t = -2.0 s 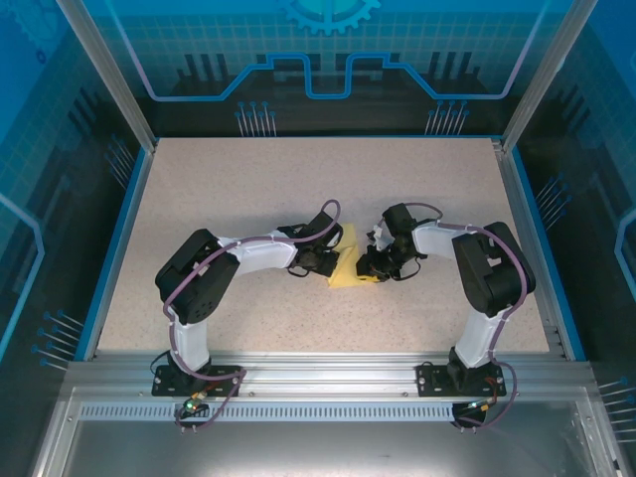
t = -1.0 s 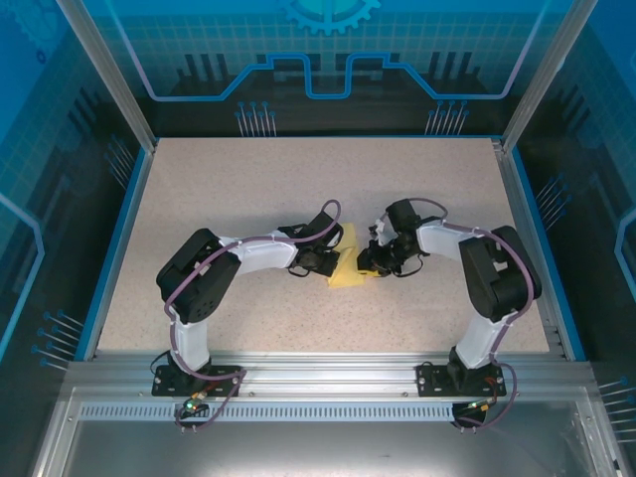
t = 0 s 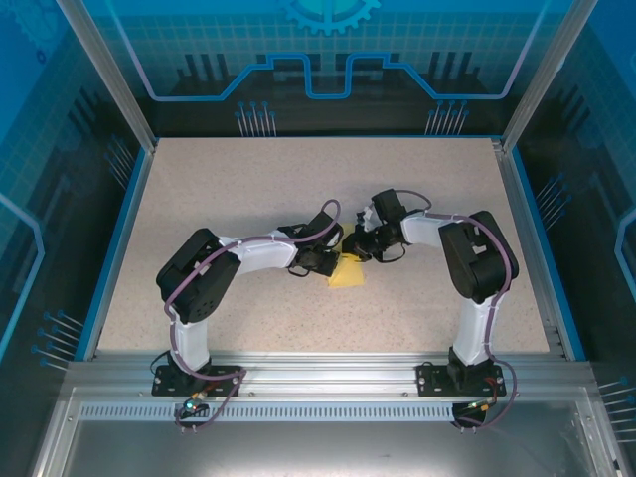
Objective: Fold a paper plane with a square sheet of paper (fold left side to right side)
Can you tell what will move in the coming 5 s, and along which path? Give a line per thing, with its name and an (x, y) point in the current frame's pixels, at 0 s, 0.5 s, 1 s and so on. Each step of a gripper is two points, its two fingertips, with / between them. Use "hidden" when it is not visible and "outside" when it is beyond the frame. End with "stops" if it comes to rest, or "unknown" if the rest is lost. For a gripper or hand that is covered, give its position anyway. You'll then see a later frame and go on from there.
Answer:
robot's left gripper: (326, 264)/(329, 265) (327, 264)/(329, 265) (322, 251)/(335, 256) (339, 272)/(350, 276) (337, 278)/(349, 281) (334, 282)/(343, 285) (323, 295)/(332, 297) (339, 274)/(347, 277) (334, 285)/(340, 286) stops
robot's right gripper: (341, 254)/(343, 255) (344, 258)/(346, 259) (344, 258)/(346, 259) (344, 258)/(346, 259) (344, 258)/(347, 260) (344, 258)/(347, 260) (343, 259)/(346, 260) (343, 259)/(346, 260) (345, 257)/(346, 258) (340, 266)/(340, 266) (337, 275)/(337, 275)

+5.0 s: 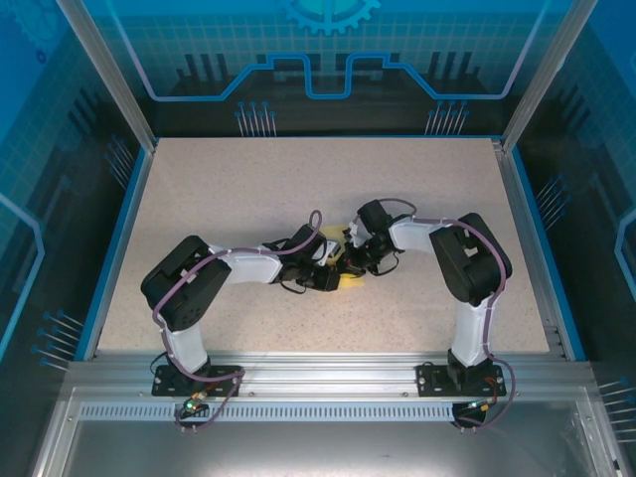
yellow paper: (342, 256) (342, 256) (342, 256) (348, 250) (350, 248) (350, 248) (349, 247) (345, 237) (336, 213) (327, 190) (323, 191)
robot's left gripper: (334, 284)/(336, 285) (334, 285)/(336, 285) (331, 286)/(334, 286) (325, 290)/(329, 291) (315, 264)/(331, 265) (332, 255)/(344, 255) (331, 252)/(334, 252) (327, 252)/(333, 252) (287, 223)/(310, 219) (312, 210)/(322, 214) (319, 209)/(321, 210)
robot's right gripper: (337, 275)/(337, 275) (344, 264)/(344, 264) (351, 256)/(351, 256) (357, 249)/(358, 249) (351, 240)/(356, 243) (365, 245)/(375, 250) (357, 248)/(366, 254) (348, 249)/(352, 252) (350, 208)/(350, 208) (340, 194)/(340, 194) (334, 201)/(334, 199)

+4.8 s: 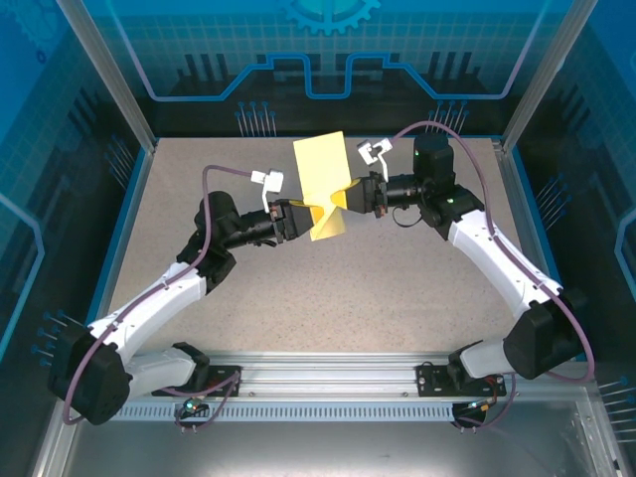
yellow paper: (324, 186) (322, 199) (328, 231) (326, 240) (324, 250) stops
robot's left gripper: (320, 208)/(323, 211) (311, 218)/(314, 219) (308, 243)/(308, 244) (322, 257)/(330, 262) (300, 236)/(323, 235) (284, 253)/(301, 245) (291, 255)/(307, 247) (299, 255)/(313, 248) (305, 255)/(316, 249) (304, 255)/(313, 251) (306, 254)/(309, 252)
robot's right gripper: (333, 199)/(333, 199) (360, 195)/(372, 194) (407, 242)/(427, 244) (410, 248)/(430, 251) (364, 244)/(379, 248) (327, 228)/(342, 231) stops

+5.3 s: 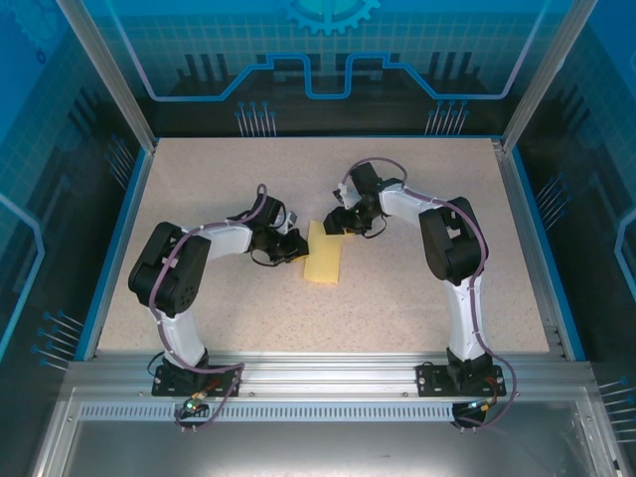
robot's left gripper: (306, 255)/(308, 254) (306, 259)/(306, 259) (308, 259)/(308, 259) (307, 260)/(308, 260) (302, 261)/(308, 257) (310, 232)/(317, 228) (325, 242)/(331, 239) (327, 245)/(334, 242) stops
robot's right gripper: (326, 234)/(339, 234) (340, 241)/(356, 234) (320, 297)/(332, 274) (307, 280)/(313, 265) (313, 279)/(313, 279) (315, 282)/(315, 282) (316, 282)/(316, 282) (315, 281)/(315, 281) (315, 272)/(315, 272) (329, 265)/(329, 265) (331, 260)/(331, 260)

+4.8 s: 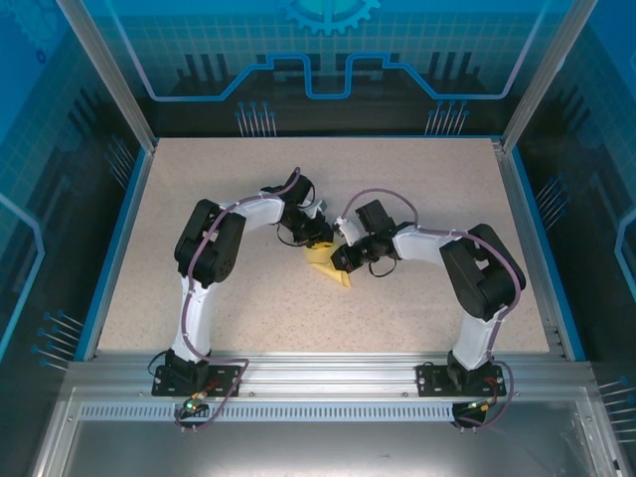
robot's left gripper: (328, 246)/(332, 245) (328, 246)/(332, 245) (328, 246)/(332, 245) (328, 246)/(332, 245) (328, 241)/(335, 238) (313, 232)/(318, 230) (323, 254)/(328, 252) (321, 262)/(325, 260) stops
robot's right gripper: (332, 263)/(332, 263) (333, 260)/(333, 260) (333, 262)/(333, 262) (334, 262)/(334, 262) (334, 262)/(334, 262) (334, 262)/(334, 262) (334, 262)/(334, 262) (334, 262)/(334, 262) (339, 259)/(344, 258) (333, 272)/(338, 271) (329, 279)/(334, 277)

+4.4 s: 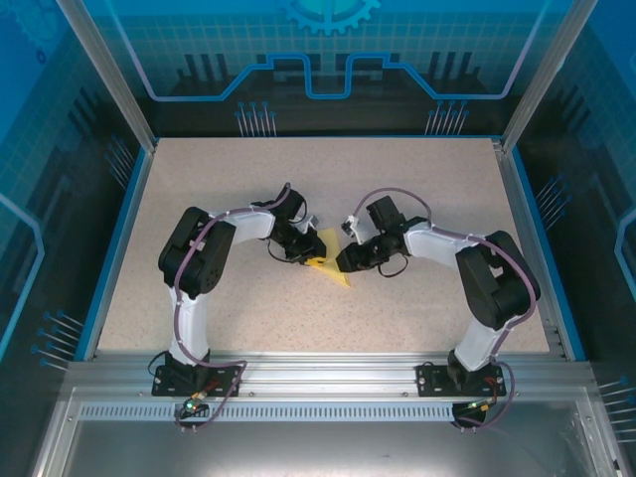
robot's left gripper: (321, 262)/(325, 261) (321, 262)/(325, 260) (321, 262)/(325, 260) (321, 262)/(325, 260) (321, 262)/(325, 260) (318, 250)/(326, 248) (321, 260)/(326, 258) (326, 272)/(331, 271) (326, 267)/(330, 266) (318, 262)/(321, 262) (313, 251)/(317, 251)
robot's right gripper: (336, 268)/(341, 267) (327, 279)/(333, 277) (331, 277)/(337, 275) (332, 279)/(337, 278) (332, 279)/(338, 278) (335, 278)/(339, 278) stops

